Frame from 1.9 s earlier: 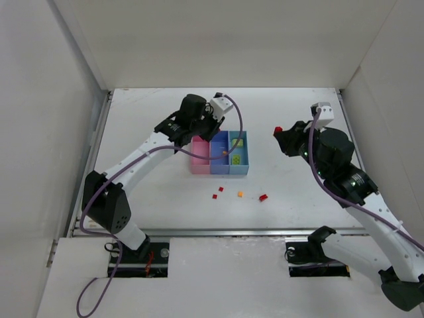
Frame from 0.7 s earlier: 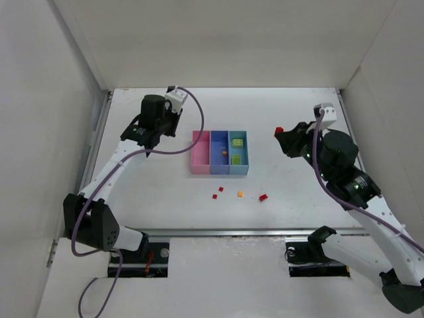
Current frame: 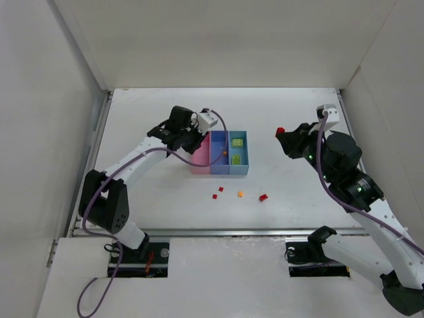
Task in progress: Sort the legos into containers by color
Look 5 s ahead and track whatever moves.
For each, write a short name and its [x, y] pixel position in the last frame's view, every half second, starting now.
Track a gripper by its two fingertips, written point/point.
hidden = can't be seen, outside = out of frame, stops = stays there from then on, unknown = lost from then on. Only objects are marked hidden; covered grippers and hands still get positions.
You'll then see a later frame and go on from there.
red lego block: [280, 131] [281, 132] [277, 133] [265, 139] [277, 154] [276, 170] [275, 169] [275, 169] [276, 159] [276, 127] [263, 127]
small orange lego: hidden hidden hidden hidden hidden [276, 172] [274, 173] [274, 173] [275, 163] [276, 130] [263, 130]
robot's left gripper: [196, 143]/[199, 146] [196, 147]/[205, 156] [200, 135]/[210, 147] [236, 134]/[239, 149] [223, 131]/[231, 144] [218, 132]/[227, 145] [217, 132]/[226, 145] [217, 132]/[226, 145] [217, 133]/[226, 146] [230, 137]/[235, 152] [253, 120]/[254, 133]
robot's right gripper: [279, 132]/[281, 132] [279, 133]/[282, 133] [275, 134]/[278, 134] [257, 137]/[259, 136] [274, 163]/[276, 164] [274, 171]/[277, 171] [269, 171]/[281, 173] [272, 168]/[280, 169] [275, 168]/[278, 168] [281, 112]/[283, 111] [263, 122]/[264, 121]

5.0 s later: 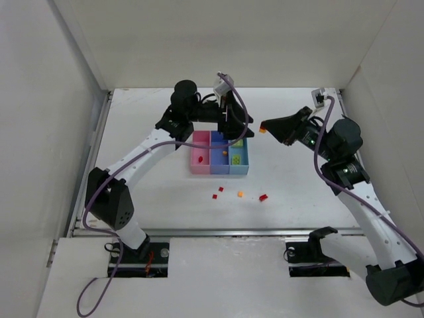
red lego block: [263, 127] [257, 128] [255, 128] [256, 126] [260, 122] [267, 121] [275, 125] [277, 128] [279, 130] [279, 132] [276, 133]
small orange lego: [262, 131] [257, 132] [255, 133] [255, 132] [253, 133] [250, 136] hidden hidden hidden hidden [221, 150]
robot's left gripper: [253, 120]/[254, 133] [257, 125]/[258, 134] [258, 128]/[258, 138] [258, 132]/[258, 134] [257, 136]/[257, 138] [232, 129]/[235, 132] [218, 145]/[220, 148] [219, 145]/[222, 148] [219, 145]/[222, 148] [219, 144]/[223, 149] [214, 138]/[227, 155]
robot's right gripper: [262, 122]/[264, 121] [253, 126]/[255, 125] [254, 124]/[255, 123] [254, 123]/[256, 122] [258, 117]/[260, 116] [272, 118]/[274, 117] [276, 121]/[278, 121] [277, 124]/[280, 124] [279, 126]/[282, 126] stops

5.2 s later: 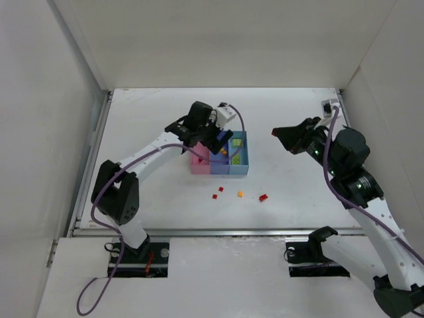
red lego block: [274, 133] hidden [204, 149] [204, 153] [195, 159] hidden hidden hidden [195, 159] stops
robot's left gripper: [206, 130]/[222, 145] [121, 116]/[148, 113] [109, 130]/[135, 123] [113, 130]/[139, 124] [121, 129]/[146, 126] [198, 143]/[208, 167] [246, 171]/[246, 198] [270, 191]/[272, 210] [266, 192]/[270, 209] [264, 195]/[268, 207] [264, 198]/[265, 201]
robot's right gripper: [274, 128]/[276, 127] [210, 131]/[212, 130] [202, 146]/[204, 145] [195, 149]/[208, 144] [196, 145]/[210, 140] [268, 130]/[288, 132] [282, 158]/[304, 167] [311, 135]/[334, 150] [319, 135]/[342, 151] stops

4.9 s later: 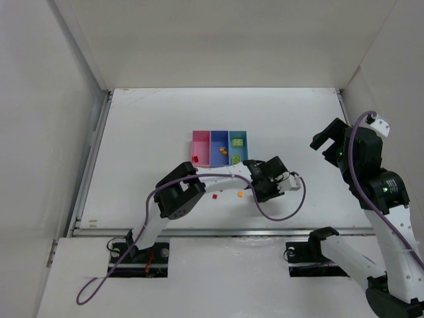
robot's left gripper: [264, 198]/[265, 202] [269, 190]/[270, 193] [229, 130]/[231, 133] [199, 139]/[202, 140] [196, 139]/[207, 143] [195, 138]/[208, 143] [146, 99]/[165, 99] [128, 105]/[148, 103] stops
robot's right gripper: [317, 136]/[339, 150] [316, 136]/[339, 150] [305, 133]/[327, 145] [296, 134]/[318, 146] [290, 143]/[312, 153] [286, 143]/[308, 152] [242, 186]/[259, 185] [235, 193]/[250, 192] [237, 193]/[246, 192] [233, 185]/[235, 184] [218, 143]/[221, 142]

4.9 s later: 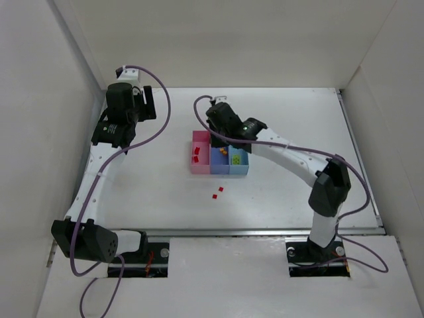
robot's left gripper: [130, 106]/[150, 105] [131, 107]/[151, 106] [136, 110]/[156, 110] [138, 110]/[158, 111] [139, 111]/[158, 111] [139, 111]/[158, 111] [139, 111]/[158, 111] [139, 110]/[158, 111] [139, 111]/[158, 111] [140, 112]/[159, 113] [204, 145]/[213, 168]
robot's right gripper: [213, 140]/[215, 140] [217, 146]/[228, 143] [217, 146]/[228, 143] [216, 147]/[234, 141] [221, 155]/[238, 149] [224, 154]/[242, 147] [223, 157]/[241, 150] [224, 151]/[237, 146] [229, 149]/[229, 148] [225, 149]/[232, 147] [257, 133]/[281, 135]

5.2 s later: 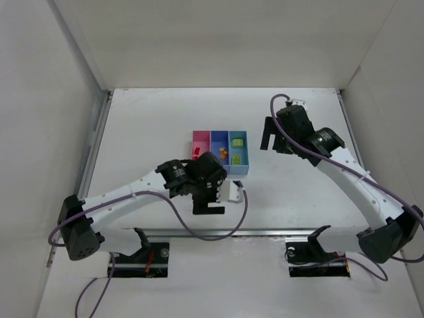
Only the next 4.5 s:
robot's left gripper: [212, 187]/[209, 210] [221, 204]/[213, 218] [219, 194]/[214, 207] [217, 190]/[213, 203] [216, 194]/[214, 203] [215, 196]/[214, 203] [215, 194]/[215, 201] [214, 197]/[214, 200] [211, 197]/[211, 200] [208, 155]/[209, 158]
robot's right gripper: [264, 142]/[289, 146] [270, 152]/[294, 156] stops

